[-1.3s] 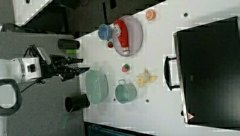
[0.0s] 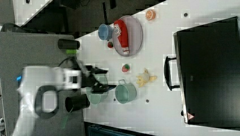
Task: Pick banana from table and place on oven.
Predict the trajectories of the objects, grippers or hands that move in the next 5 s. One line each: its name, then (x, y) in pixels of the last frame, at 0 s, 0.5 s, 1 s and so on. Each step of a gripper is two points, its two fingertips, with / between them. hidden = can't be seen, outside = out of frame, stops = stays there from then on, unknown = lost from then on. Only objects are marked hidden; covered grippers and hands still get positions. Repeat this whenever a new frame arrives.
plush peeled banana: (145, 78) (145, 78) (145, 78) (145, 79) (140, 78) (124, 73) (108, 69) (114, 68) (145, 74) (177, 79) (191, 82)
black robot gripper: (116, 86)/(108, 71) (132, 86)/(124, 72) (147, 85)/(139, 73) (150, 85)/(143, 76) (144, 83)/(137, 77) (128, 79)/(120, 73) (113, 74)/(103, 68) (118, 75)/(108, 67) (151, 82)/(142, 69) (184, 88)/(175, 71) (182, 91)/(171, 73)

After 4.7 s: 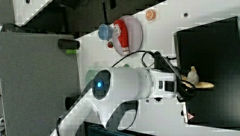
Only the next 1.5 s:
black robot gripper: (198, 91)/(190, 72) (170, 91)/(157, 74) (126, 88)/(112, 75) (65, 82)/(56, 73)

